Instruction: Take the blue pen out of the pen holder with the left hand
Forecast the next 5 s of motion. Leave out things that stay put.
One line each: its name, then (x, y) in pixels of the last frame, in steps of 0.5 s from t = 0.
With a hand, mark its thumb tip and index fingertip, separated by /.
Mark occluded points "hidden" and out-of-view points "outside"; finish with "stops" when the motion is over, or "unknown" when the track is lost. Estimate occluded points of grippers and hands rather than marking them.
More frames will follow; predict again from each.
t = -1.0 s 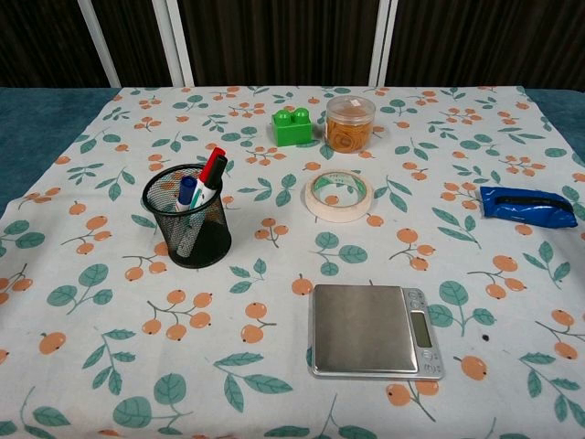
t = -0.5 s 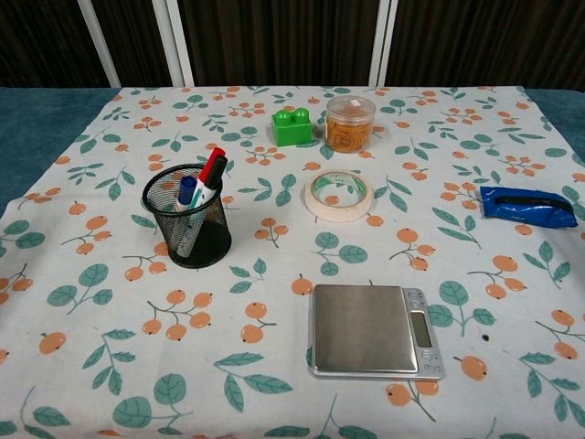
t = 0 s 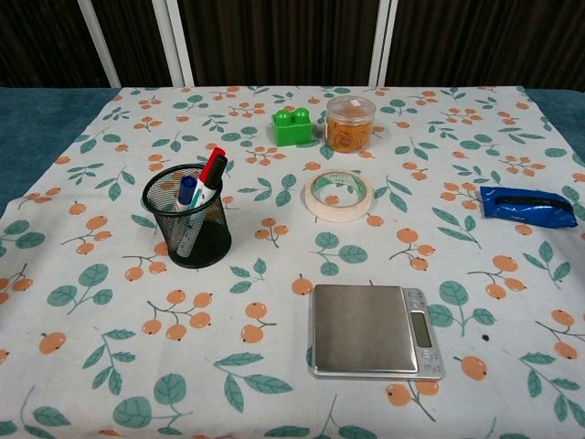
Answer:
white marker pen with blue cap: (182, 211) (182, 211) (182, 211) (182, 211) (182, 211) (182, 211) (181, 211) (181, 211) (180, 208) (177, 184) (53, 60)
five-fingered robot hand: outside (0, 160)/(32, 104) (70, 174)/(101, 126) (139, 195)/(162, 162) (164, 203)/(180, 179) (174, 205)/(187, 183) (181, 208)/(191, 190) (184, 206)/(192, 190) (180, 199)/(188, 182) (170, 172)/(180, 156) (20, 38)/(32, 13)

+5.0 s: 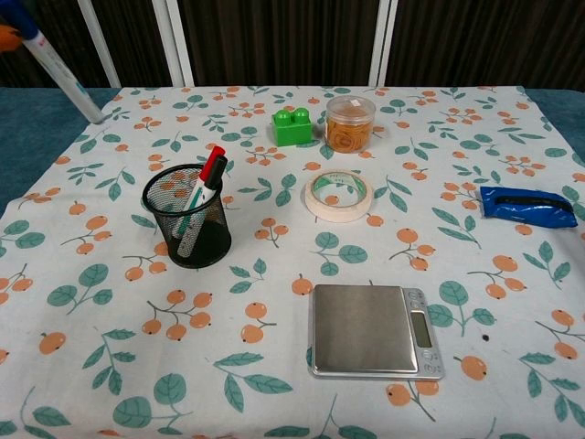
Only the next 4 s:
white marker pen with blue cap: (53, 60) (23, 105) (116, 133) (149, 160) (143, 181) (143, 204) (156, 253) stops
five-fingered robot hand: (20, 38)/(32, 13) (0, 80)/(0, 57) (100, 115)/(105, 100) (136, 145)/(143, 133) (130, 166)/(137, 155) (117, 187)/(132, 155) (88, 182)/(128, 120) outside outside

